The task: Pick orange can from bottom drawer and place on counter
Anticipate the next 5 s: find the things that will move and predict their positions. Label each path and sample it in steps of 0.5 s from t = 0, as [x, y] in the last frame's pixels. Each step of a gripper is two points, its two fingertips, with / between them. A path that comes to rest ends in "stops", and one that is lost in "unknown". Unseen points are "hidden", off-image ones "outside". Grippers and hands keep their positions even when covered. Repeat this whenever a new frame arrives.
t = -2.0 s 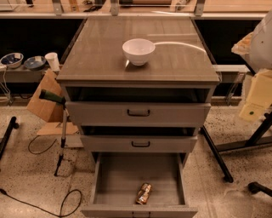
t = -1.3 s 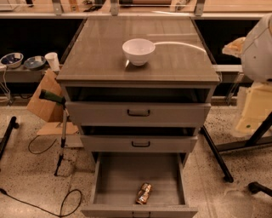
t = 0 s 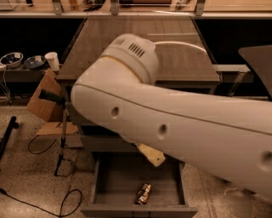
robot gripper with yellow fingers: [123, 133]/[160, 165] [124, 133]/[163, 164] [124, 133]/[165, 162] [125, 137]/[168, 163] [128, 145]/[170, 169] [130, 150]/[169, 176] [133, 154]/[168, 184] [130, 154]/[163, 184] [123, 156]/[152, 186] [114, 162]/[142, 189] [113, 165]/[139, 191]

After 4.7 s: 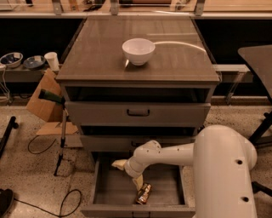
orange can: [144, 194] [144, 194] [144, 194] [144, 194] [144, 194] [144, 194] [140, 194] [137, 195] [138, 195] [145, 194] [152, 193]
robot gripper with yellow fingers: [112, 164]/[139, 190] [114, 166]/[139, 192] [116, 168]/[139, 193] [124, 173]/[149, 198] [130, 177]/[155, 201] [130, 180]/[157, 203] [127, 184]/[150, 203] [128, 188]/[145, 202] [131, 189]/[144, 200] [139, 186]/[152, 198] [145, 184]/[159, 197]

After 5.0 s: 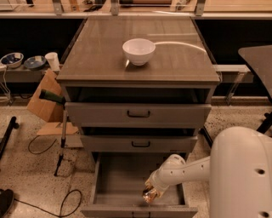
orange can: [152, 193] [159, 190] [167, 184] [174, 175] [176, 172] [173, 163] [173, 133] [173, 94] [165, 60] [146, 55] [142, 50]
robot gripper with yellow fingers: [145, 184]/[159, 197] [152, 180]/[167, 195] [160, 172]/[176, 189] [167, 162]/[184, 182] [170, 158]/[188, 180] [166, 150]/[184, 172] [165, 116]/[185, 144] [163, 73]/[186, 108] [158, 37]/[178, 75] [138, 33]/[159, 70] [135, 28]/[156, 65]

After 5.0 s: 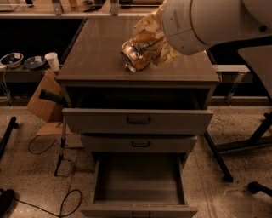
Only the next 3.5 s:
orange can: [142, 50] [152, 50] [162, 49] [169, 50] [170, 54] [175, 57] [181, 57] [184, 57]
robot gripper with yellow fingers: [135, 28]/[156, 65] [147, 29]/[164, 64] [159, 31]/[172, 62] [167, 33]/[177, 62] [168, 39]/[176, 65] [175, 43]/[181, 68] [181, 44]/[187, 69] [184, 42]/[190, 70]

